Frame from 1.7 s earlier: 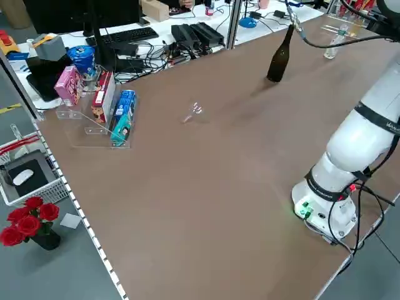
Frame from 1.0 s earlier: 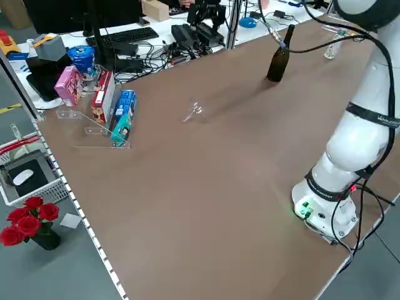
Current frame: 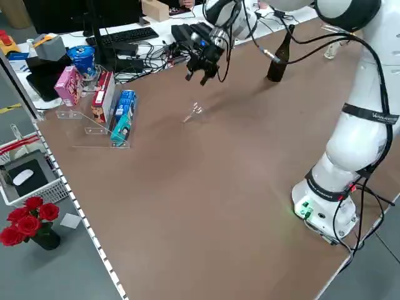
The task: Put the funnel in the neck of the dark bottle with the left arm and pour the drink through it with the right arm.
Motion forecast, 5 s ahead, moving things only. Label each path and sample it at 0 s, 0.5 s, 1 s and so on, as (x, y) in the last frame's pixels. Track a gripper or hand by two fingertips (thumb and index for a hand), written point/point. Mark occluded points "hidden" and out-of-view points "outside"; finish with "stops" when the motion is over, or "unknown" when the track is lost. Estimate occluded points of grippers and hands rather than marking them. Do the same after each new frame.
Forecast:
clear funnel: (194, 112) (194, 112) (194, 112) (194, 112) (205, 93) (218, 69) (252, 25) (276, 13) (295, 6) (301, 7) (300, 10)
left gripper: (188, 79)/(202, 84) (188, 89)/(199, 93) (189, 99)/(196, 102) (190, 102)/(194, 103) (200, 84)/(202, 85) (211, 61)/(213, 62) (241, 23)/(243, 24) (266, 11)/(269, 12) (287, 3)/(289, 4) (294, 4)/(296, 6) (292, 9)/(295, 10)

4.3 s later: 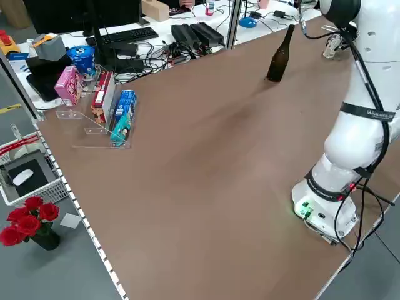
clear funnel: (301, 6) (301, 9) (300, 11) (298, 13) (297, 14) (296, 14) (296, 14) (296, 14) (296, 14) hidden hidden
clear plastic drink bottle: (334, 43) (334, 42) (336, 40) (338, 35) (341, 27) hidden hidden hidden hidden hidden hidden
left gripper: (294, 2)/(297, 4) (293, 7)/(295, 8) (291, 11)/(294, 12) (288, 11)/(291, 13) (287, 13)/(289, 14) (284, 13)/(290, 14) (274, 11)/(285, 9) (262, 8)/(279, 2) (248, 13)/(268, 13) outside outside
right gripper: (327, 44)/(336, 49) (328, 42)/(337, 48) (329, 40)/(338, 46) (332, 35)/(341, 41) outside outside outside outside outside outside outside

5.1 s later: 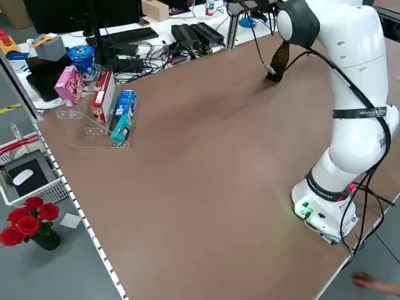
yellow banana: hidden hidden (354, 276) (369, 282) (385, 289) (387, 289) (387, 289) (386, 288) (384, 286) (384, 284) (385, 283)
human hand on the right: (354, 281)/(352, 275) (354, 279)/(355, 274) (353, 278)/(357, 273) (368, 287)/(377, 278) (383, 296)/(396, 284) (382, 296)/(395, 286) (381, 295)/(394, 287) (380, 293)/(393, 286) (379, 291)/(391, 285) (379, 290)/(391, 284) (379, 290)/(391, 282)

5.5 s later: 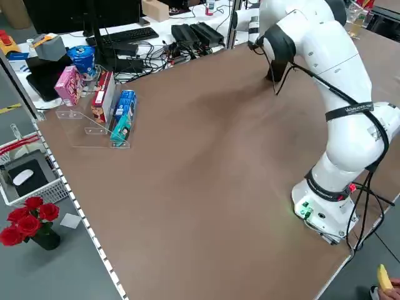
yellow banana: (385, 281) hidden hidden hidden hidden (386, 296) (390, 294) (395, 290) hidden hidden hidden
human hand on the right: (379, 289)/(391, 279) (382, 290)/(390, 280) (384, 292)/(389, 281) (386, 293)/(388, 282) (387, 295)/(387, 285) (388, 298)/(385, 288) outside outside outside outside outside

